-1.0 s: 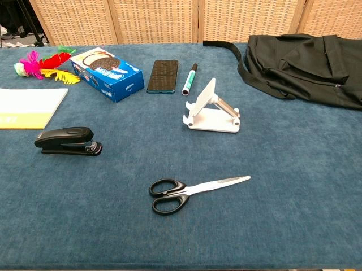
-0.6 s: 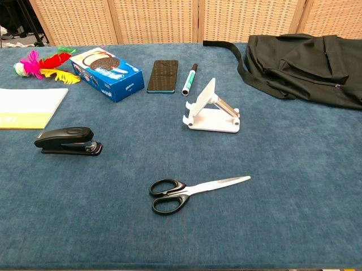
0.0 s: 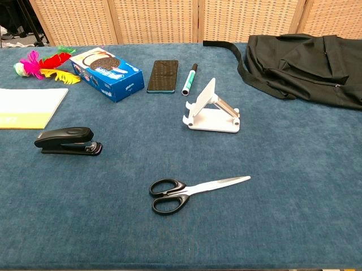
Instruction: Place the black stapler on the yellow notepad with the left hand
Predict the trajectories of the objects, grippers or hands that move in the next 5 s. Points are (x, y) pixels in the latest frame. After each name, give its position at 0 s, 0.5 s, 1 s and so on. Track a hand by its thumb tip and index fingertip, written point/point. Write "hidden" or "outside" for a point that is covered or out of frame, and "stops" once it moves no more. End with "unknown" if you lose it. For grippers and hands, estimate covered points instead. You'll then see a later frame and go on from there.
black stapler: (68, 142) (68, 142) (68, 142) (68, 142) (68, 142) (66, 140) (58, 133) (38, 107) (11, 92) (2, 100) (4, 106)
left robot hand: outside outside (14, 143)/(44, 95) (46, 145)/(74, 112) (54, 150)/(77, 127) (57, 142)/(73, 127) (49, 133)/(64, 120) (29, 108)/(44, 94) (5, 93)/(16, 79) (0, 101)/(6, 88) (0, 108)/(11, 91)

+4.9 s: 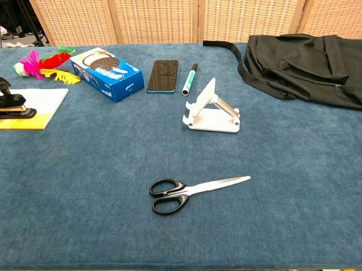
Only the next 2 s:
left robot hand: (0, 107)/(10, 96) (1, 109)/(17, 73) (14, 99)/(30, 53) (5, 116)/(12, 70) (0, 127)/(2, 80)

